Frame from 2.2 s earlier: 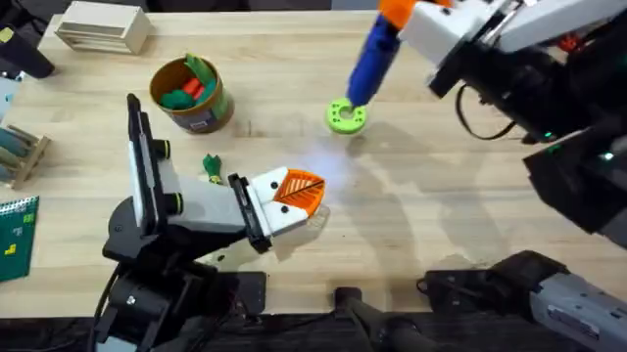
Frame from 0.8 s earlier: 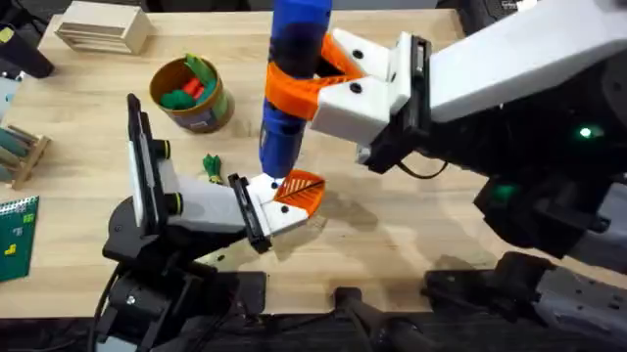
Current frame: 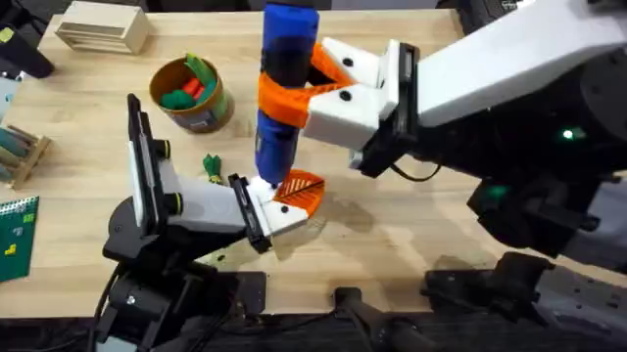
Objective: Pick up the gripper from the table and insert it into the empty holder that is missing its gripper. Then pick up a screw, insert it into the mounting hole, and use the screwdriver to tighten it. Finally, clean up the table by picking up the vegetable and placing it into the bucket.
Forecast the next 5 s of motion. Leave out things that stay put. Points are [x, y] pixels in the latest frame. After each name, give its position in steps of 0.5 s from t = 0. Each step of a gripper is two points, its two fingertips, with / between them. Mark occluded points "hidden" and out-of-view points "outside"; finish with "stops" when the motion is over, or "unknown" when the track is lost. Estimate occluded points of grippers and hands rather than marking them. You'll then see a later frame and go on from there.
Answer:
blue electric screwdriver: [283, 91] [285, 88] [287, 89] [288, 90] [287, 91] [285, 94] [289, 82] [316, 63] [390, 57] hidden hidden
right gripper: [260, 91]/[282, 66] [261, 87]/[283, 62] [263, 90]/[285, 64] [265, 91]/[286, 65] [263, 92]/[285, 66] [260, 95]/[283, 69] [266, 80]/[288, 54] [295, 56]/[316, 32] [379, 65]/[393, 44] [407, 109]/[418, 77] [397, 123]/[415, 75]

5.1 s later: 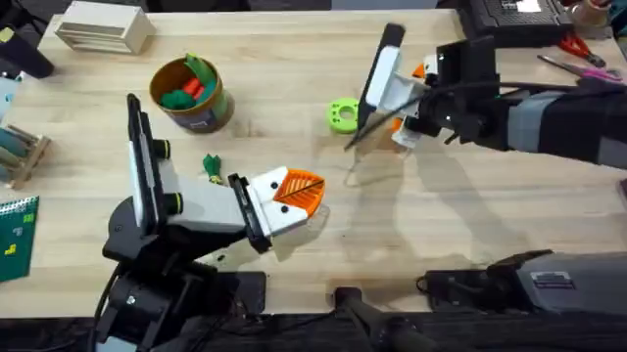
green toy vegetable: [215, 177] [215, 177] [215, 177] hidden [215, 177] [215, 177] [215, 177] [215, 177] [213, 178] [206, 175] [194, 139]
left gripper: [323, 179]/[324, 182] [323, 178]/[324, 181] [306, 149]/[338, 202] [274, 147]/[271, 173] [258, 153]/[190, 172] [237, 156]/[174, 177] [236, 161]/[175, 184] [238, 164]/[185, 187] [232, 175]/[194, 192] [216, 175]/[199, 181] [214, 128]/[181, 145]
right gripper: [395, 126]/[414, 74] [386, 106]/[425, 61] [378, 109]/[411, 71] [377, 104]/[411, 70] stops

